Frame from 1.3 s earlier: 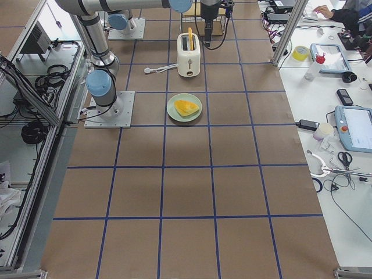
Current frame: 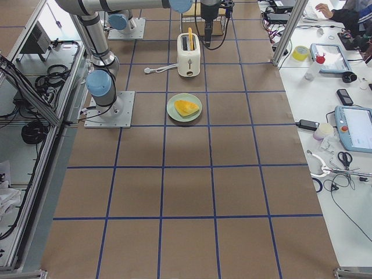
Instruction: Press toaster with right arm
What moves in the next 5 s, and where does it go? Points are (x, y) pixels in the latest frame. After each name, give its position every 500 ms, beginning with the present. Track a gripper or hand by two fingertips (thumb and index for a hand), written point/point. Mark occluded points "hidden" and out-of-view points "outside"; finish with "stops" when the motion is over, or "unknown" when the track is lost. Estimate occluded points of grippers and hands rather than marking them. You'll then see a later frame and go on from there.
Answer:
robot gripper: (208, 47)/(208, 46) (205, 42)/(205, 41) (203, 37)/(202, 36) (200, 37)/(198, 37) (195, 49)/(193, 48) (192, 54)/(190, 53) (191, 57)/(189, 57) (191, 60)/(189, 60) (191, 63)/(189, 63) (191, 66)/(189, 66) (191, 67)/(189, 67)
human hand: (319, 11)/(315, 8) (319, 11)/(316, 8) (320, 11)/(318, 8) (321, 11)/(319, 8) (320, 11)/(318, 8) (318, 12)/(316, 9) (315, 11)/(311, 8) (310, 10)/(305, 7) stops

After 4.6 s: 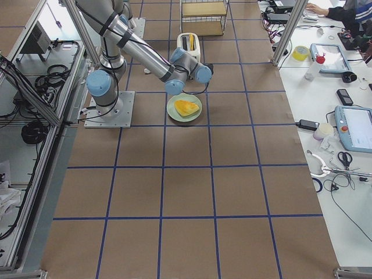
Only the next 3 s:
robot gripper: (191, 67)/(189, 67) (191, 66)/(189, 66) (193, 69)/(192, 69) (198, 65)/(197, 64) (204, 57)/(202, 56) (208, 52)/(207, 51) (210, 51)/(210, 49)

